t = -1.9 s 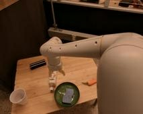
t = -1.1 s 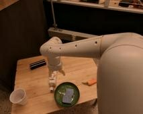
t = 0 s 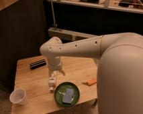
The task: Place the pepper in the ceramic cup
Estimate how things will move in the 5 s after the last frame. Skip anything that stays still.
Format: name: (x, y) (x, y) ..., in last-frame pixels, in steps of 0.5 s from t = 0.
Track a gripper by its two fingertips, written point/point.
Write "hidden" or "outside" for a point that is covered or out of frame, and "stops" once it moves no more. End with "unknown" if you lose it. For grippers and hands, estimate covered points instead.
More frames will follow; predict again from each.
robot's right gripper: (50, 75)/(64, 73) (51, 74)/(65, 73) (64, 74)/(78, 75) (68, 75)/(81, 76) (69, 75)/(83, 74) (79, 72)/(93, 66) (81, 69)/(96, 65) (86, 69)/(101, 74) (92, 73)/(104, 82) (89, 71)/(101, 80) (87, 75)/(98, 83)

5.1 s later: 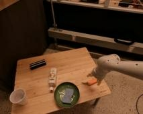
orange pepper: (93, 82) (93, 82) (93, 82) (92, 82) (92, 81) (90, 81) (83, 77) (76, 73) (59, 71) (44, 70) (38, 70)
robot's right gripper: (87, 75)/(97, 83) (87, 75)/(97, 83) (88, 76)/(98, 84) (88, 76)/(97, 84) (87, 77)/(97, 84) (88, 78)/(93, 82) (86, 78)/(88, 78) (74, 72)/(76, 72) (60, 68)/(62, 68) (41, 68)/(43, 67) (36, 68)/(38, 67)

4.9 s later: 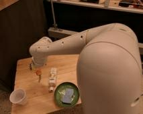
orange pepper: (38, 70) (38, 70) (37, 70) (29, 71) (20, 78) (13, 84) (11, 87) (10, 89) (9, 91) stops
robot's right gripper: (36, 68)/(38, 67) (36, 68)/(38, 67) (36, 68)/(38, 67) (29, 69)/(30, 68) (20, 77)/(20, 76) (13, 85)/(13, 83) (9, 88)/(10, 86) (10, 90)/(10, 88) (9, 91)/(9, 89) (9, 94)/(9, 91) (11, 98)/(10, 87)

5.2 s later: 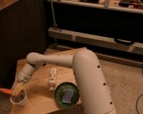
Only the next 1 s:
orange pepper: (9, 92) (11, 94) (15, 100)

